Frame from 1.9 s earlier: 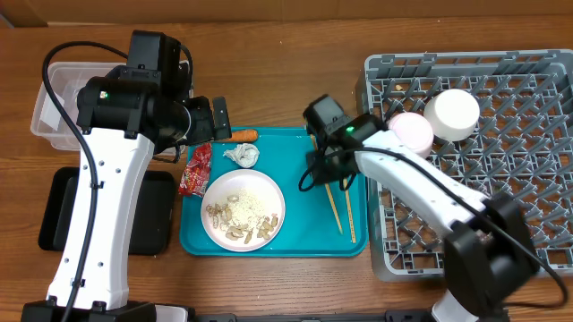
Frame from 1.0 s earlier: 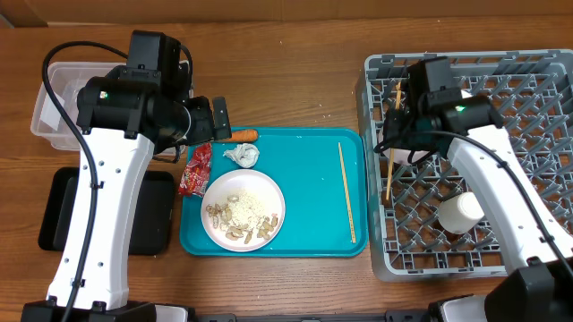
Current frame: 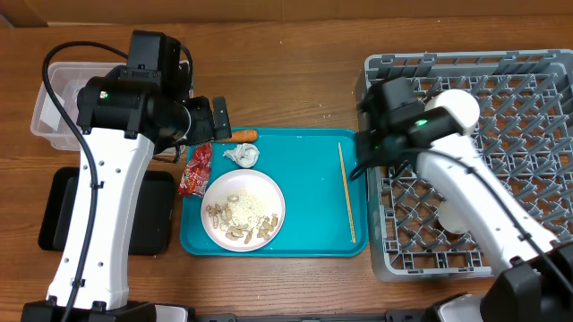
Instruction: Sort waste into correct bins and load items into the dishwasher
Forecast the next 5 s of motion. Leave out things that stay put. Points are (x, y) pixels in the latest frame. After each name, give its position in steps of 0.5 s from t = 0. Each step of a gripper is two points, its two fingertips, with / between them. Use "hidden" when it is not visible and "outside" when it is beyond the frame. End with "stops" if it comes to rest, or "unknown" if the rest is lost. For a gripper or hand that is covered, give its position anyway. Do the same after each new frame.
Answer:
wooden chopstick: (346, 192) (346, 192) (345, 192) (339, 184) (351, 153) (387, 130) (396, 135) hidden hidden hidden hidden
robot's left gripper: (178, 137)/(227, 126) (178, 137)/(227, 126) (178, 137)/(227, 126) (178, 137)/(227, 126) (178, 137)/(227, 125) (178, 137)/(227, 126) (178, 137)/(227, 125) (178, 137)/(227, 126) (180, 138)/(229, 125) (183, 126)/(231, 113) (225, 153)/(266, 153)
robot's right gripper: (357, 155)/(371, 152) (334, 192)/(353, 187) (334, 192)/(351, 189) (346, 196)/(346, 196) (341, 144)/(341, 144) (403, 127)/(403, 127) (387, 142)/(405, 142) (395, 114)/(419, 114) (460, 144)/(523, 146) (452, 159)/(514, 162) (452, 160)/(514, 163)

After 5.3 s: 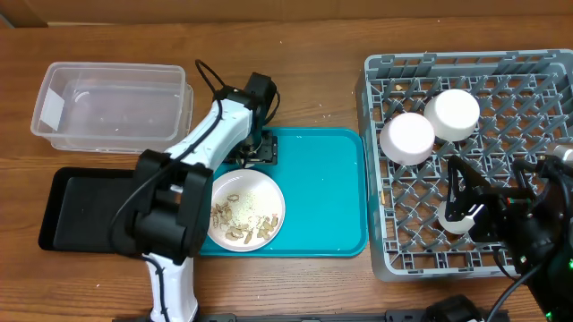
crumpled white napkin: hidden hidden (222, 139) (181, 126) (163, 119) stops
orange carrot: hidden hidden hidden (233, 136) (233, 136) (233, 136) (233, 136) (231, 140) (229, 158) (219, 128) (170, 128)
red wrapper: hidden (195, 171) (195, 171) (195, 171) (195, 171) (195, 171) (195, 171) hidden hidden (190, 190) (190, 190)
robot's left gripper: (235, 161)/(267, 161) (246, 167)/(250, 167) (200, 115)/(203, 115) (136, 127)/(172, 113) (236, 106)/(271, 118) (234, 122)/(257, 139) (237, 137)/(248, 145) (238, 134)/(255, 149) (242, 148)/(247, 153) (226, 110)/(233, 114) (154, 84)/(163, 84)

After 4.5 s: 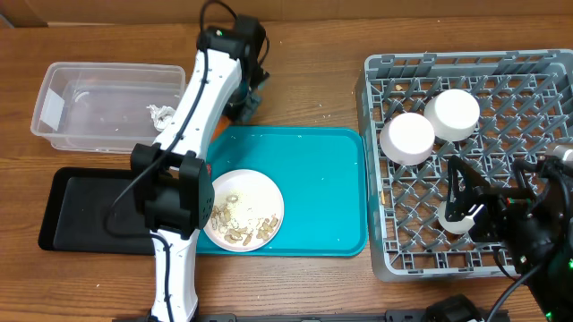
orange carrot: (219, 128) (170, 128) (121, 128) (102, 130) stops
red wrapper: (190, 190) (190, 190) (190, 190) (190, 190) (190, 190) (190, 190) (192, 190) (194, 190) (195, 190) (197, 190) (176, 127)
robot's left gripper: (226, 110)/(233, 114) (154, 84)/(163, 84) (118, 102)/(142, 96) (144, 100)/(171, 97) (178, 158)/(210, 161) (172, 193)/(204, 190) (183, 190)/(200, 189) (178, 185)/(199, 184) (190, 177)/(207, 176) (195, 191)/(195, 191) (168, 111)/(169, 111)

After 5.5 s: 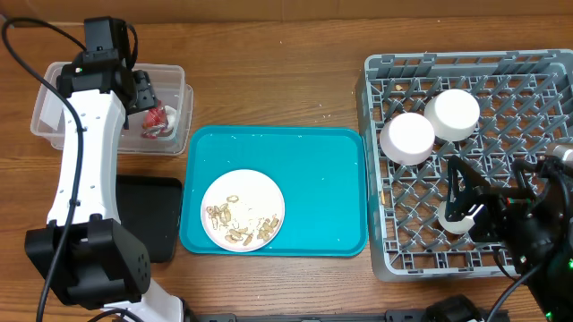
red wrapper: (154, 119) hidden (138, 115) stops
robot's left gripper: (111, 107)/(140, 99) (183, 116)/(202, 115) (207, 130)/(230, 130) (210, 148)/(236, 149) (71, 164)/(108, 137) (13, 211)/(49, 157) (17, 211)/(53, 157) (118, 144)/(167, 123) (237, 154)/(272, 161) (258, 177)/(280, 184) (268, 182)/(290, 189)
robot's right gripper: (452, 161)/(514, 163) (452, 161)/(514, 163) (452, 161)/(514, 163) (452, 161)/(514, 163) (456, 154)/(519, 157) (382, 159)/(433, 155) (311, 164)/(349, 158) (386, 129)/(436, 135) (434, 132)/(485, 147) (430, 129)/(481, 145) (421, 124)/(471, 140)

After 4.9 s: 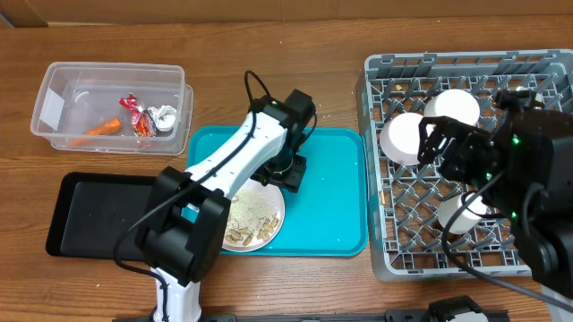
pale pink plate: (243, 210) (243, 210) (243, 210) (243, 210) (238, 199) (231, 185) (228, 174) (228, 166) (228, 162) stops
rice and peanut scraps: (243, 218) (243, 218) (243, 218) (243, 218) (237, 208) (231, 194) (226, 182) (225, 172) (223, 166) stops
robot's left gripper: (268, 182)/(291, 189) (259, 182)/(284, 188) (234, 161)/(261, 170) (252, 171)/(275, 179) (263, 175)/(283, 178) (260, 186)/(273, 186) (266, 171)/(270, 171) (265, 166)/(270, 168) (267, 168)/(267, 168) (282, 181)/(282, 181) (277, 169)/(278, 169)
robot's right gripper: (423, 125)/(473, 140) (415, 133)/(464, 148) (445, 159)/(496, 171) stops

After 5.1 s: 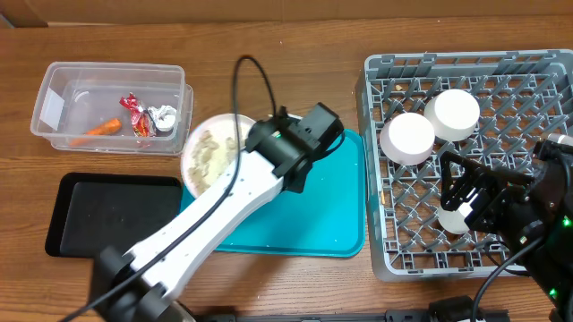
pale pink plate: (227, 160) (170, 171) (126, 184) (127, 163) (121, 159) (119, 173) (115, 174) (108, 178) (105, 176) (103, 174) (111, 161)
rice and peanut scraps: (219, 165) (164, 181) (120, 197) (121, 177) (116, 182) (118, 208) (119, 223) (120, 227) stops
robot's left gripper: (270, 170)/(270, 170) (221, 169)/(221, 169) (168, 165)/(168, 165) (165, 147)/(166, 147) (159, 143)/(159, 143) (161, 158)/(161, 158) (156, 156)/(156, 156) (144, 169)/(144, 169) (141, 172)/(142, 171) (143, 166)/(143, 165) (150, 167)/(150, 167)

